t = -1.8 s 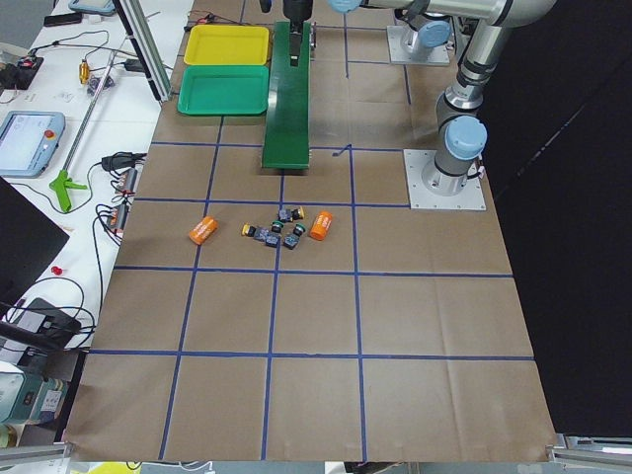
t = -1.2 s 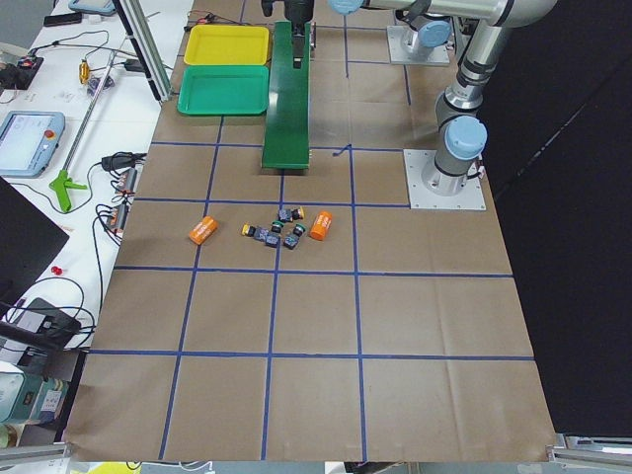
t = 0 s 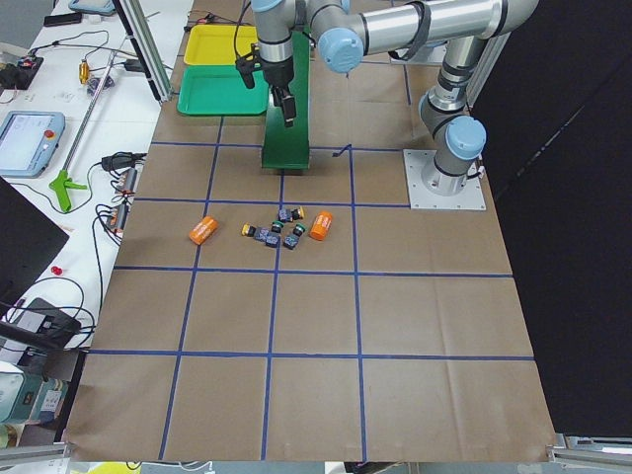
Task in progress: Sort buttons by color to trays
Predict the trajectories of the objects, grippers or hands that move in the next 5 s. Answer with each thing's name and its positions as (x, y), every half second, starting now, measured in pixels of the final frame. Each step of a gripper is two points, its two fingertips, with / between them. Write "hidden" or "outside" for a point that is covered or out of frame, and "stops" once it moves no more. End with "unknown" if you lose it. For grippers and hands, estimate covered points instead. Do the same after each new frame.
orange cylinder: (321, 225) (321, 225) (321, 225) (321, 225) (321, 225) (320, 226) (317, 222) (305, 210) (293, 197) (282, 171) (277, 144)
robot's left gripper: (288, 129)/(278, 110) (288, 168)/(274, 149) (305, 204)/(287, 187) (324, 222)/(305, 207) (331, 226)/(312, 212) (326, 233)/(309, 220) (327, 234)/(312, 221) (324, 231)/(313, 222) (308, 213)/(297, 205) (285, 170)/(272, 163) (286, 144)/(273, 141)

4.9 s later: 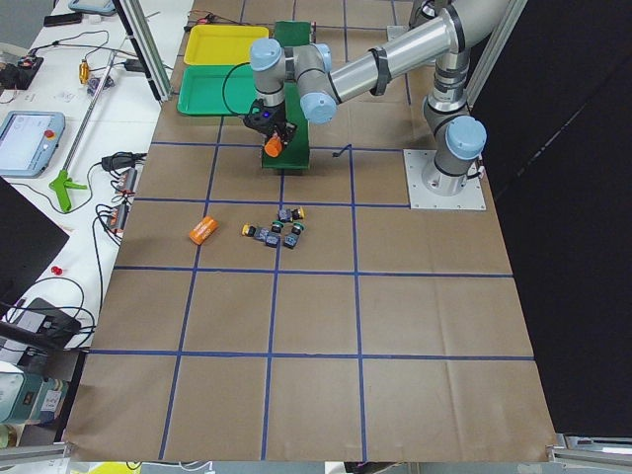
orange cylinder: (275, 145) (283, 140) (289, 136) (292, 132) hidden hidden hidden (290, 89) (290, 81) (291, 72) (291, 64)
yellow push button: (291, 214) (291, 214) (291, 214) (291, 214) (291, 214) (291, 214) (291, 214) (291, 214) (291, 211) (290, 199) (290, 186)
robot's left gripper: (284, 148)/(271, 144) (293, 141)/(280, 139) (296, 137)/(283, 137) (300, 138)/(277, 135) (293, 151)/(273, 140) (289, 179)/(279, 162) (285, 201)/(284, 180) (285, 215)/(287, 195) (291, 221)/(292, 202) (290, 218)/(290, 208) (288, 203)/(290, 195)
robot's right gripper: outside outside outside outside outside outside/(295, 0) (321, 2)/(298, 5) stops

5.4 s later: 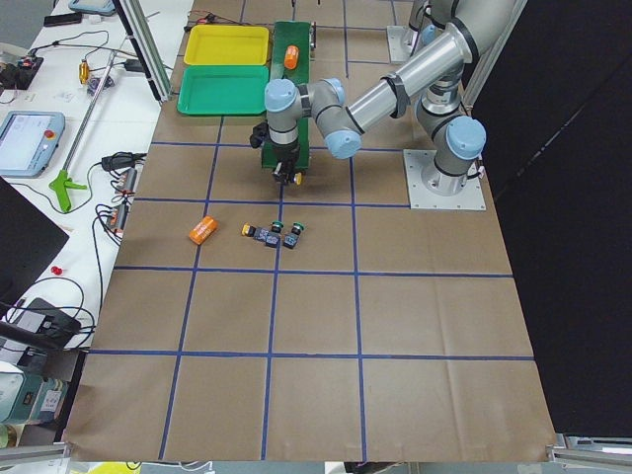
orange cylinder: (291, 57) (292, 49) (293, 41) (293, 33) (293, 26) (294, 21) (298, 20) (301, 18) (303, 17) stops
yellow push button: (289, 177) (288, 161) (286, 146) (284, 131) (285, 124) (286, 116) (286, 105) (286, 94) (287, 86) (287, 77) (287, 68)
robot's left gripper: (285, 184)/(291, 176) (282, 151)/(291, 146) (277, 138)/(288, 136) (277, 130)/(288, 131) (268, 130)/(292, 131) (259, 160)/(286, 158) (259, 185)/(286, 184) (274, 207)/(301, 210) (284, 221)/(311, 227) (285, 227)/(311, 234) (286, 230)/(310, 237)
robot's right gripper: (318, 6)/(294, 8) (317, 6)/(294, 8) (317, 6)/(294, 8) (318, 7)/(295, 9) (319, 9)/(296, 11) (319, 10)/(296, 13) (316, 16)/(292, 17) (310, 32)/(286, 31) (306, 51)/(283, 51) (301, 64)/(279, 64) (295, 70)/(273, 69)

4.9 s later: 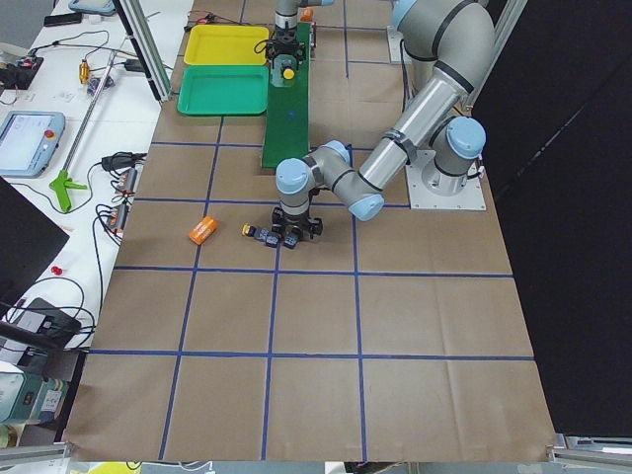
yellow push button: (287, 70) (285, 61) (279, 50) (267, 35) (255, 19) (250, 29) (245, 40) (241, 47) stops
green push button: (293, 235) (289, 230) (286, 216) (286, 180) (286, 143) (287, 132) (287, 121) (288, 110) (288, 102) (289, 93) (289, 85)
robot's left gripper: (286, 230)/(311, 237) (284, 230)/(304, 235) (280, 207)/(290, 209) (274, 157)/(283, 157) (281, 142)/(292, 142) (262, 155)/(289, 154) (259, 187)/(287, 187) (264, 221)/(292, 222) (263, 225)/(290, 228) (263, 223)/(289, 226) (265, 227)/(283, 229)
robot's right gripper: (296, 70)/(274, 69) (292, 64)/(271, 61) (285, 55)/(274, 54) (278, 38)/(268, 37) (257, 24)/(246, 20) (244, 38)/(233, 35) (252, 31)/(231, 25) (278, 20)/(256, 17) (295, 31)/(272, 29) (297, 36)/(274, 33) (301, 48)/(278, 46)

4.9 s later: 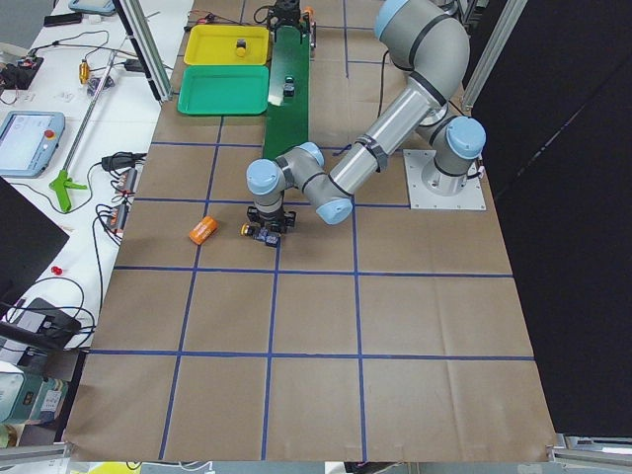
yellow push button: (255, 232) (251, 231) (250, 231) (250, 231) (250, 231) (250, 231) (250, 231) (250, 231) (250, 231) (251, 219) (252, 205)
green push button: (289, 87) (289, 78) hidden hidden hidden hidden hidden (247, 70) (250, 85) stops
green push button: (274, 234) (270, 226) (274, 181) (280, 146) (289, 137) (290, 126) (290, 115) (291, 105) (291, 96) (292, 88) (292, 79)
robot's left gripper: (264, 226)/(285, 228) (266, 219)/(278, 220) (269, 175)/(279, 175) (277, 141)/(287, 140) (279, 135)/(293, 134) (263, 156)/(290, 150) (261, 197)/(285, 184) (252, 226)/(272, 208) (247, 240)/(265, 221) (251, 238)/(260, 228) (246, 221)/(256, 214)
robot's right gripper: (300, 45)/(277, 43) (303, 59)/(280, 57) (302, 68)/(280, 66) (302, 65)/(282, 65) (294, 58)/(285, 57) (281, 43)/(271, 42) (256, 57)/(246, 56) (253, 75)/(239, 73) (268, 50)/(245, 47) (297, 28)/(274, 27) (300, 43)/(277, 41)

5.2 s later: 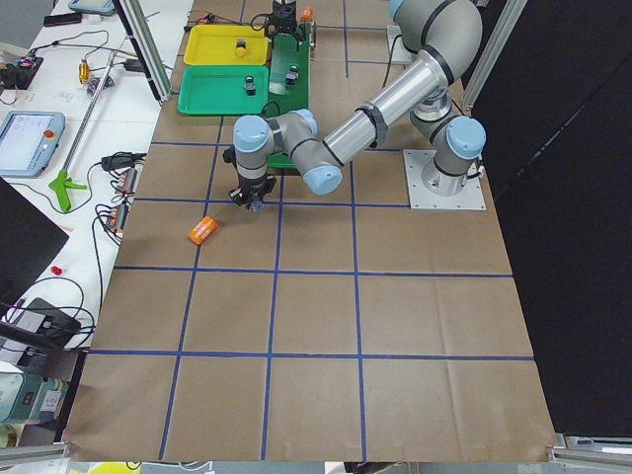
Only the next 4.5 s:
orange cylinder: (202, 230) (202, 230) (202, 230) (202, 230) (202, 230) (202, 230) (202, 230) (202, 230) (211, 220) (220, 209)
yellow push button: (253, 199) (269, 169) (285, 139) (288, 132) (291, 126) (292, 116) (293, 107) (293, 97) (293, 88) (293, 79)
green push button: (292, 75) hidden hidden hidden (278, 25) (251, 39) (232, 57) (234, 82) stops
robot's left gripper: (248, 204)/(260, 199) (260, 158)/(272, 158) (281, 142)/(293, 144) (282, 143)/(300, 145) (260, 158)/(287, 160) (224, 192)/(250, 199) (197, 208)/(222, 218) (190, 220)/(214, 230) (194, 225)/(213, 235) (214, 210)/(228, 214)
robot's right gripper: (296, 54)/(274, 51) (296, 68)/(274, 65) (296, 63)/(277, 61) (292, 56)/(283, 55) (283, 36)/(273, 34) (251, 37)/(241, 34) (235, 66)/(224, 64) (248, 58)/(225, 54) (280, 29)/(257, 27) (302, 30)/(279, 29)

